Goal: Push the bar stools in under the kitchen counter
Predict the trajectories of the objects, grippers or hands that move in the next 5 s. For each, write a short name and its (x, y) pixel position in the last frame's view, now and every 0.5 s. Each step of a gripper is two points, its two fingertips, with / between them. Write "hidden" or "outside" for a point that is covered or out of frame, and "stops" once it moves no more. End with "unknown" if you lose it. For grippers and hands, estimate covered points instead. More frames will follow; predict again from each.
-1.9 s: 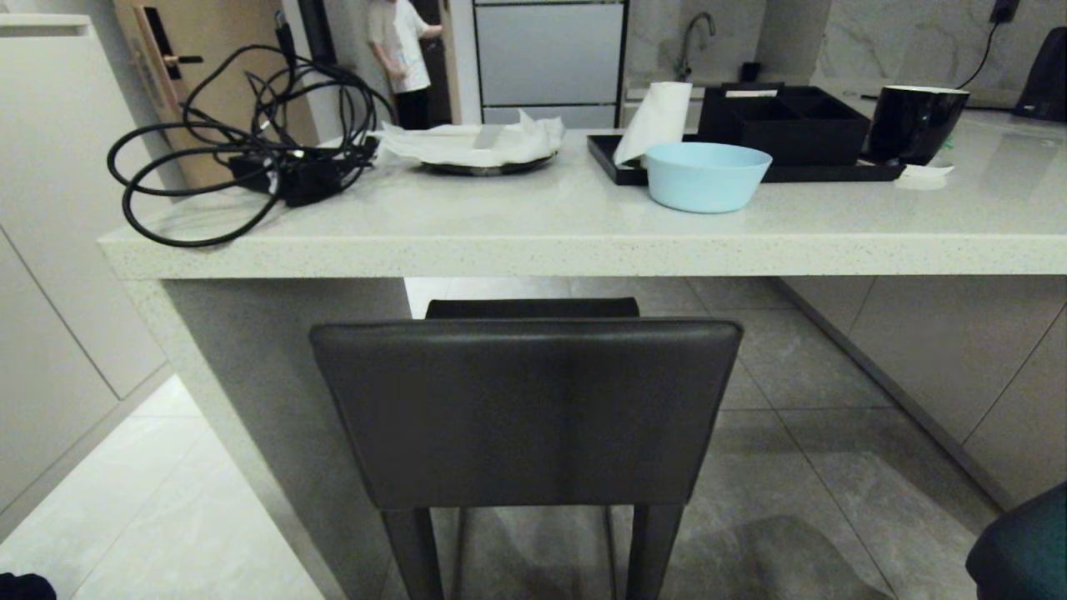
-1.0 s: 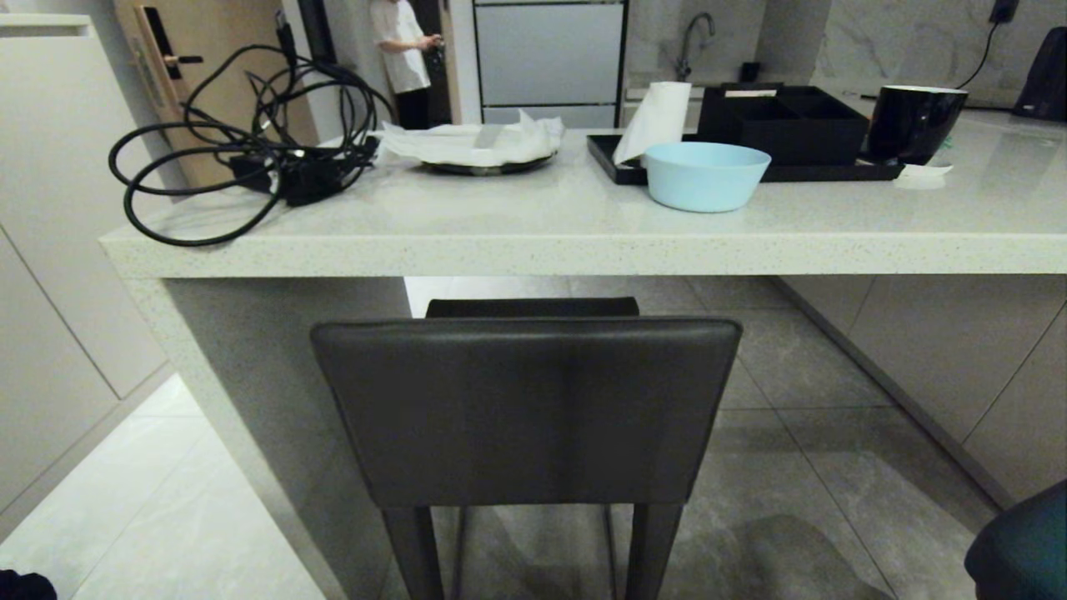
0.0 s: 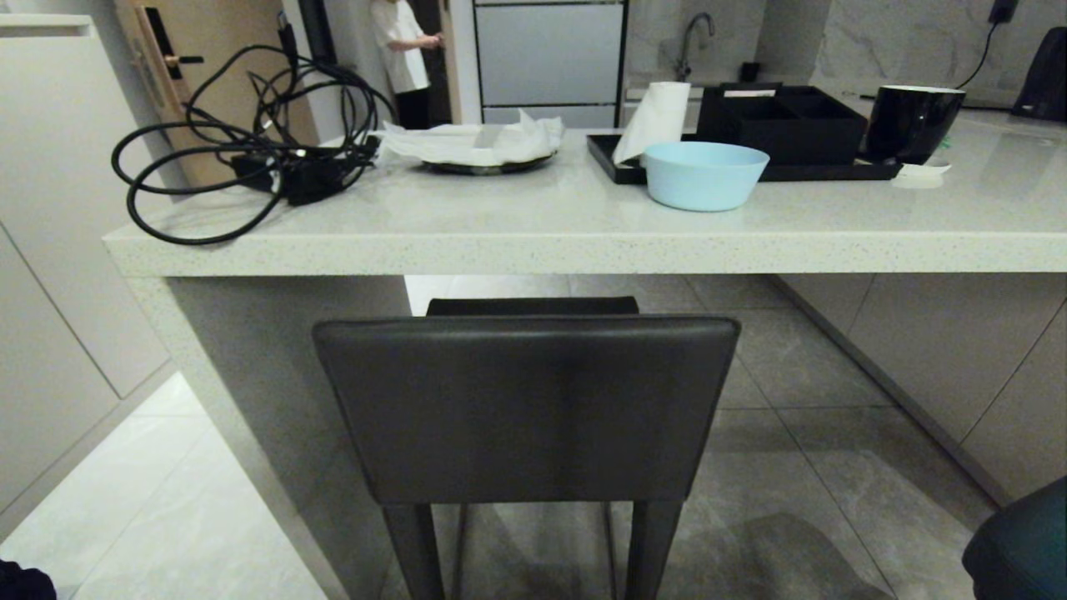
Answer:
teal padded bar stool: (1030, 557) hidden hidden hidden hidden hidden hidden hidden hidden hidden (1020, 517)
left gripper: outside outside outside (275, 462)/(280, 541) (317, 440)/(326, 502) (346, 418)/(352, 467) (355, 417)/(363, 469) (361, 416)/(370, 470) (364, 415)/(372, 469) stops
right gripper: outside outside outside (803, 421)/(791, 481) (741, 409)/(729, 468) (713, 402)/(700, 457) (707, 404)/(692, 463) (702, 401)/(687, 461) (699, 393)/(684, 451) stops

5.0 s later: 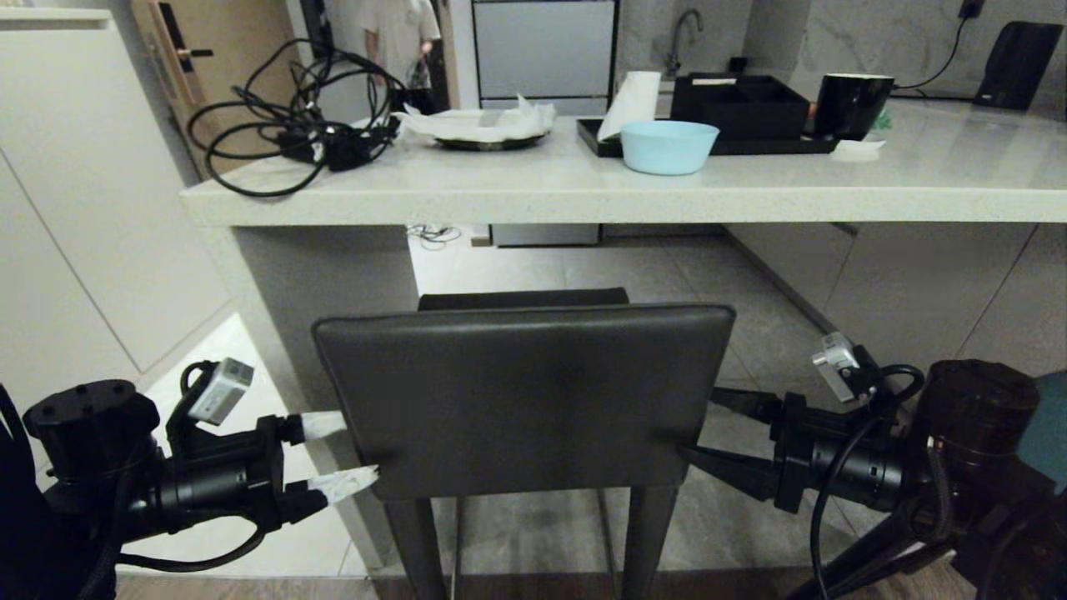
gray leather bar stool: (523, 438) (527, 440) (527, 441) (527, 442) (528, 443) (536, 443) (548, 445) (558, 447) (553, 447) stops
teal padded bar stool: (1020, 517) (970, 482) (938, 457) (913, 436) (907, 427) stops
left gripper: (365, 417)/(378, 472) (364, 421)/(378, 478) (362, 425)/(377, 483) (362, 425)/(377, 483) (364, 430)/(380, 490) (370, 456)/(381, 529) (388, 475)/(395, 562) (404, 491)/(408, 592) (386, 479)/(394, 576) (357, 461)/(358, 546) (283, 419)/(231, 456)
right gripper: (699, 392)/(682, 453) (700, 393)/(682, 453) (702, 396)/(683, 456) (702, 397)/(685, 458) (703, 397)/(684, 457) (707, 384)/(677, 432) (714, 374)/(680, 417) (721, 365)/(683, 403) (733, 368)/(697, 406) (765, 368)/(728, 403) (880, 357)/(824, 377)

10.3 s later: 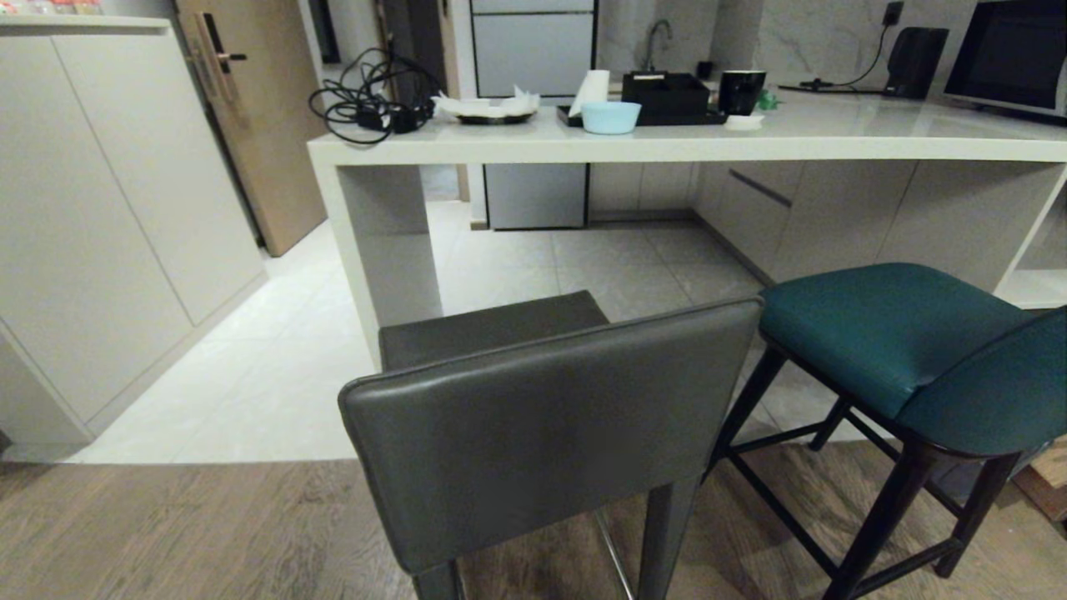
gray leather bar stool: (549, 447) (549, 447) (549, 447) (549, 447) (513, 447) (420, 447) (331, 447) (270, 447) (221, 447) (191, 447) (172, 448)
teal padded bar stool: (907, 427) (907, 427) (907, 427) (907, 427) (894, 426) (863, 424) (829, 423) (788, 420) (738, 418) (673, 417) (640, 421)

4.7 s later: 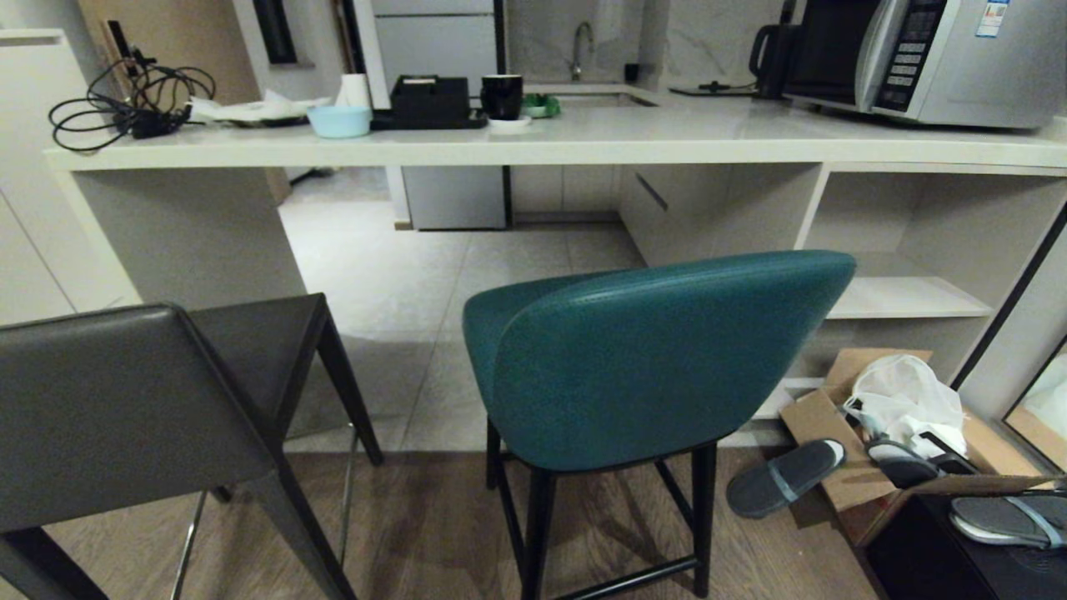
gray leather bar stool: (177, 447) (168, 450) (159, 453) stops
teal padded bar stool: (644, 417) (636, 425) (629, 433) (624, 438) (624, 438) (624, 438) (615, 436) (603, 434) (597, 430) (603, 425) (575, 423)
left gripper: outside outside outside outside outside (235, 347)/(240, 357) (283, 359)/(288, 369) (354, 377)/(359, 387) (413, 385)/(418, 395) (420, 351)/(425, 361) (403, 325)/(408, 335)
right gripper: outside outside outside outside outside (944, 357)/(939, 367) (890, 346)/(885, 356) (808, 331)/(804, 341) (749, 322)/(745, 332) (747, 323)/(744, 333) (717, 342)/(714, 352)

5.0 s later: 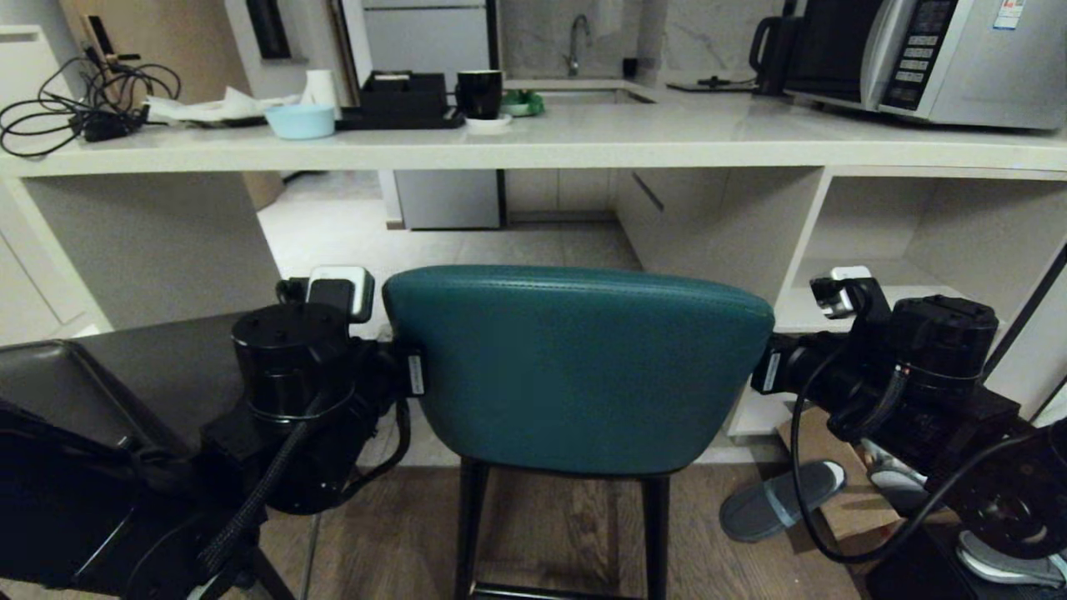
gray leather bar stool: (153, 455) (153, 455) (153, 455) (153, 455) (153, 455) (148, 460) (131, 476) (120, 487) stops
teal padded bar stool: (575, 423) (577, 422) (575, 425) (575, 425) (575, 425) (578, 430) (587, 445) (594, 455) (592, 454) (578, 446) (563, 437)
left gripper: (403, 325)/(408, 335) (410, 345)/(415, 355) (392, 348)/(397, 358) (382, 375)/(387, 385) (355, 366)/(360, 376) (338, 358)/(343, 368) (345, 357)/(350, 367) (355, 367)/(360, 377) (370, 391)/(375, 401) (381, 374)/(386, 384) (383, 373)/(388, 383)
right gripper: (717, 342)/(714, 352) (717, 340)/(714, 350) (740, 318)/(737, 328) (807, 356)/(804, 366) (802, 361)/(799, 371) (795, 364)/(792, 374) (795, 368)/(792, 378) (798, 380)/(795, 390) (800, 404)/(797, 414) (750, 386)/(747, 396) (724, 355)/(720, 365)

